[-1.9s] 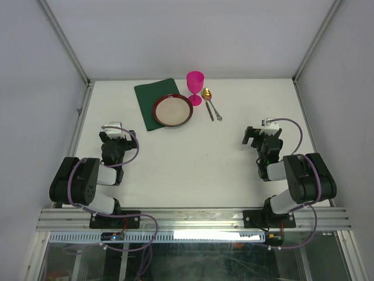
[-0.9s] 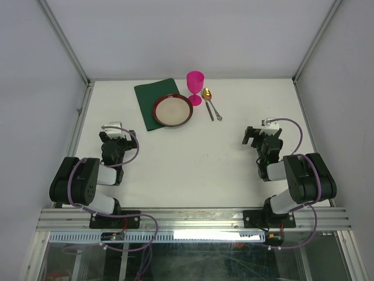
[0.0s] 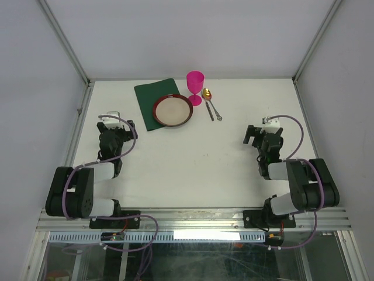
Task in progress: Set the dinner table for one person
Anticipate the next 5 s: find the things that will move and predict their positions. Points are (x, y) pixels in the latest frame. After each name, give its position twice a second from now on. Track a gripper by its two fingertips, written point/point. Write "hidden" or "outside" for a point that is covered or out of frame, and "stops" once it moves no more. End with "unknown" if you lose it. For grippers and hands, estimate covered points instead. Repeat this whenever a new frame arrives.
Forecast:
robot's left gripper: (113, 125)/(133, 124) (121, 112)/(140, 112) (127, 103)/(145, 103) (125, 106)/(139, 102) (134, 105)/(144, 100) (138, 103)/(146, 98) (129, 98)/(130, 94) (130, 96)/(131, 96) (132, 96)/(134, 96) (140, 86)/(150, 88) (143, 104)/(157, 102)
robot's right gripper: (248, 130)/(267, 132) (251, 114)/(271, 116) (243, 108)/(262, 111) (223, 108)/(238, 113) (195, 107)/(209, 111) (188, 109)/(201, 112) (182, 111)/(196, 113) (178, 115)/(192, 116) (180, 113)/(195, 114) (183, 109)/(198, 110) (188, 108)/(201, 111)

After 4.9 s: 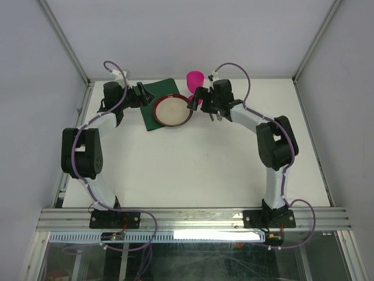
red-rimmed cream plate: (173, 110) (173, 110) (173, 110) (173, 110) (173, 110) (173, 110) (173, 110) (173, 111) (175, 113) (177, 115) (181, 119)
robot's left gripper: (141, 97)/(154, 96) (143, 105)/(158, 103) (146, 111)/(160, 108) (151, 109)/(164, 106) (153, 110)/(164, 107) (155, 110)/(161, 108) (157, 109)/(159, 108) (158, 109)/(159, 109) (159, 112)/(160, 111) (161, 115)/(162, 114) (165, 118)/(167, 117)
robot's right gripper: (188, 107)/(201, 109) (188, 114)/(200, 117) (187, 112)/(198, 115) (185, 110)/(196, 113) (187, 111)/(193, 113) (189, 112)/(190, 113) (190, 113)/(190, 113) (190, 113)/(190, 113) (192, 115)/(192, 115) (195, 117)/(195, 117) (199, 121)/(199, 121)

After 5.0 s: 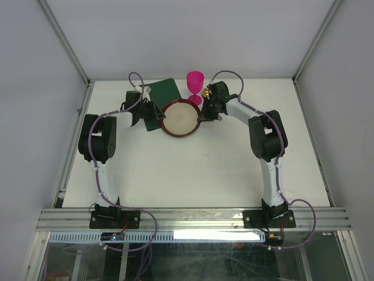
red-rimmed cream plate: (181, 118) (188, 125) (198, 130) (204, 132) (207, 133) (209, 135) (212, 136) (216, 139) stops
robot's left gripper: (165, 117)/(166, 117) (171, 123)/(173, 123) (182, 128)/(183, 128) (189, 128)/(191, 128) (191, 130)/(192, 130) (192, 131)/(193, 131) (196, 131)/(197, 131) (200, 130)/(203, 129) (191, 125)/(200, 125) (165, 115)/(176, 114) (170, 128)/(180, 126)
robot's right gripper: (198, 121)/(198, 121) (206, 128)/(206, 128) (217, 135)/(217, 135) (224, 138)/(224, 138) (217, 135)/(229, 137) (219, 130)/(232, 131) (223, 125)/(236, 126) (222, 123)/(235, 124) (215, 126)/(228, 126) (200, 135)/(207, 134) (223, 143)/(232, 144)

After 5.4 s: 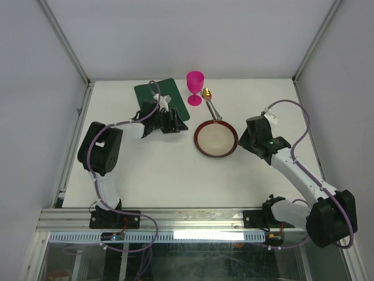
red-rimmed cream plate: (216, 139) (216, 139) (216, 139) (216, 139) (216, 139) (216, 138) (219, 136) (224, 133) (230, 132) (236, 130) (238, 130)
robot's left gripper: (180, 130)/(188, 128) (188, 128)/(195, 127) (192, 129)/(198, 127) (196, 129)/(202, 127) (197, 130)/(200, 130) (198, 128)/(200, 128) (201, 126)/(203, 126) (208, 123)/(210, 123) (215, 121)/(217, 120) (224, 119)/(226, 119) (223, 121)/(225, 121)
robot's right gripper: (240, 141)/(247, 145) (242, 139)/(247, 143) (239, 138)/(243, 141) (237, 139)/(240, 142) (236, 140)/(237, 141) (235, 140)/(236, 141) (237, 139)/(237, 139) (242, 138)/(242, 138) (248, 136)/(249, 137) (256, 137)/(257, 137) (256, 136)/(257, 137)

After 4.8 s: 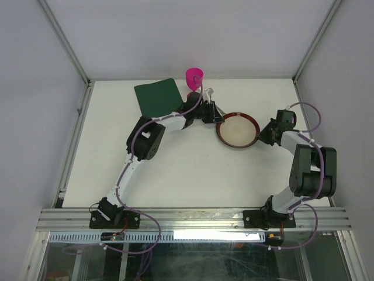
red-rimmed cream plate: (238, 130) (238, 131) (244, 134) (245, 135) (245, 135) (245, 135) (245, 135) (245, 135) (245, 135) (246, 135) (251, 134)
robot's left gripper: (223, 121)/(225, 121) (224, 122)/(226, 122) (229, 126)/(233, 125) (228, 128)/(239, 128) (222, 128)/(236, 130) (209, 122)/(225, 124) (177, 115)/(195, 115) (159, 120)/(176, 118) (157, 119)/(174, 116) stops
robot's right gripper: (256, 136)/(257, 136) (257, 137)/(257, 137) (258, 135)/(264, 140) (259, 133)/(267, 139) (265, 129)/(274, 136) (258, 123)/(267, 129) (224, 124)/(230, 126) (215, 136)/(218, 137) (218, 139)/(219, 140) (221, 141)/(222, 141) (228, 136)/(229, 136)

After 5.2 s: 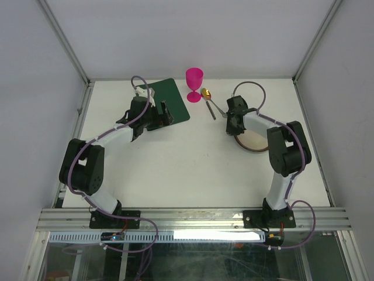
red-rimmed cream plate: (255, 133) (263, 133) stops
robot's left gripper: (156, 121)/(173, 118) (155, 121)/(172, 118) (154, 121)/(171, 118) (149, 118)/(166, 115) (144, 122)/(162, 118) (151, 125)/(166, 118) (157, 132)/(170, 124) (153, 137)/(166, 126) (154, 135)/(166, 123) (159, 133)/(170, 120) (157, 131)/(167, 117)
robot's right gripper: (230, 134)/(231, 134) (239, 132)/(240, 132) (242, 131)/(243, 131) (234, 128)/(239, 129) (219, 122)/(225, 122) (212, 123)/(219, 123) (209, 126)/(216, 126) (208, 128)/(215, 128) (209, 130)/(216, 130) stops

